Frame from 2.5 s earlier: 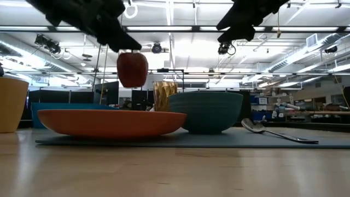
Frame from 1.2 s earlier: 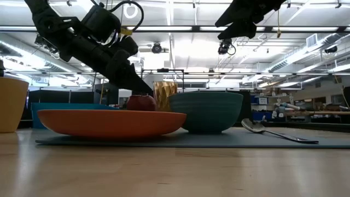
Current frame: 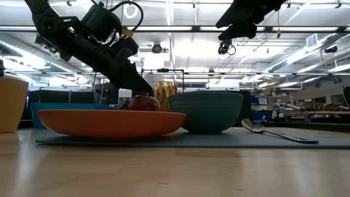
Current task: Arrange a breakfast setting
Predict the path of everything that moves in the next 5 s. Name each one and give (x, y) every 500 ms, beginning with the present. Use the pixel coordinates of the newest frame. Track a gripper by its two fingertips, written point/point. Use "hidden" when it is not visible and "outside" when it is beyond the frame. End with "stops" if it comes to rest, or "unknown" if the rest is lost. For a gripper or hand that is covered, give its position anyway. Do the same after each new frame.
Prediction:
yellow plastic cup: (5, 105) (5, 105) (5, 105) (5, 105) (5, 105) (5, 105) (5, 105) (7, 105) (8, 105) (8, 105) (12, 94)
robot's left gripper: (151, 90)/(151, 89) (153, 84)/(154, 83) (155, 48)/(154, 45) (60, 34)/(57, 25) outside outside (1, 84)/(1, 86) (10, 86)/(10, 86) (10, 86)/(10, 86) (4, 93)/(4, 93) (3, 90)/(3, 91)
robot's right gripper: (216, 27)/(218, 39) (217, 27)/(219, 40) (220, 30)/(221, 42) (229, 21)/(226, 35) (244, 1)/(233, 21) outside/(240, 12) outside/(240, 12) outside/(240, 12) outside/(241, 11) outside/(240, 6) outside/(240, 2)

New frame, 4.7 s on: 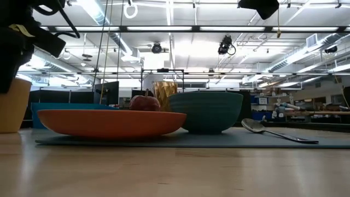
yellow plastic cup: (8, 105) (15, 88) (51, 40) (72, 42) (93, 45) (105, 48) (110, 46) (111, 45) (125, 31) (142, 20) (146, 18)
robot's left gripper: (5, 92)/(4, 92) (13, 71)/(12, 71) (47, 22)/(47, 22) (63, 26)/(63, 26) (85, 33)/(85, 33) (95, 34)/(95, 34) (101, 33)/(98, 31) (100, 25)/(88, 15) outside outside outside
robot's right gripper: outside/(240, 5) outside (188, 6)/(186, 21) (121, 15)/(130, 36) (88, 37)/(102, 57) (93, 50)/(104, 66) (95, 53)/(104, 66) (94, 53)/(104, 64) (118, 32)/(125, 45) (127, 25)/(136, 39) (131, 25)/(142, 40)

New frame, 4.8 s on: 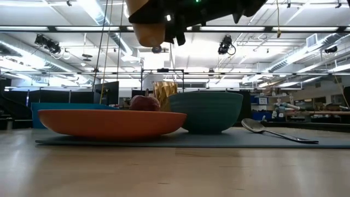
yellow plastic cup: (146, 17) (147, 19) (147, 22) (149, 26) (157, 30) (195, 61) (222, 82) (228, 92) (228, 102) (229, 107) (230, 108)
robot's left gripper: outside outside (145, 4)/(139, 4) outside outside outside outside outside outside outside outside
robot's right gripper: (130, 18)/(141, 34) (131, 24)/(142, 41) (132, 24)/(144, 43) (133, 27)/(146, 45) (138, 33)/(151, 45) (188, 69)/(197, 73) (214, 88)/(220, 91) (220, 94)/(218, 97) (223, 107)/(215, 110) (231, 111)/(216, 113) (229, 115)/(215, 116)

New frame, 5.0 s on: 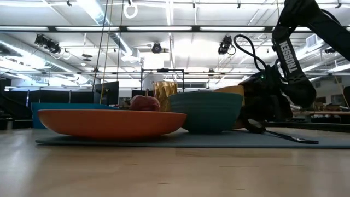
metal spoon: (276, 132) (277, 132) (277, 132) (284, 134) stops
robot's right gripper: (229, 115)/(215, 116) (231, 117)/(216, 118) (237, 120)/(224, 120) (238, 124)/(226, 124) (243, 127)/(235, 126) (250, 125)/(247, 127) (270, 108)/(269, 114) (258, 33)/(257, 53) outside/(211, 4) (192, 6)/(187, 23) (188, 18)/(186, 32)

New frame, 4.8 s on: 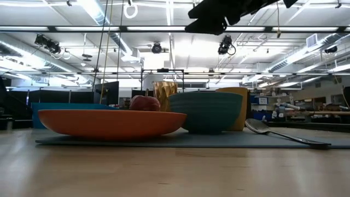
bagel half: hidden hidden hidden hidden hidden (113, 11) (117, 38) (133, 66) (131, 86) (115, 103) hidden
robot's left gripper: outside outside outside outside outside (71, 5)/(72, 4) (112, 35)/(113, 34) (131, 48)/(131, 47) (124, 87)/(124, 85) (112, 98)/(112, 96) (112, 95)/(111, 84)
robot's right gripper: (188, 15)/(185, 30) (190, 20)/(187, 34) (191, 18)/(187, 33) (193, 21)/(188, 37) (195, 18)/(191, 38) (193, 11)/(189, 33) outside/(199, 28) outside/(213, 18) outside/(210, 17) outside/(202, 11) outside

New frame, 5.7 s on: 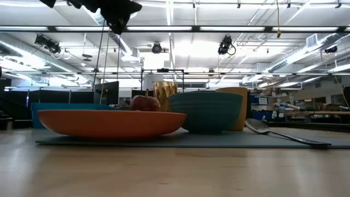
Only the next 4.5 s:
light blue cereal bag: hidden hidden hidden hidden hidden (306, 47) (279, 49) (247, 49) (235, 43) (241, 47)
robot's left gripper: (140, 8)/outside (146, 9)/outside (155, 18)/(144, 2) (167, 21)/(157, 7) (165, 21)/(155, 4) (169, 29)/(163, 12) (176, 8)/outside outside outside outside

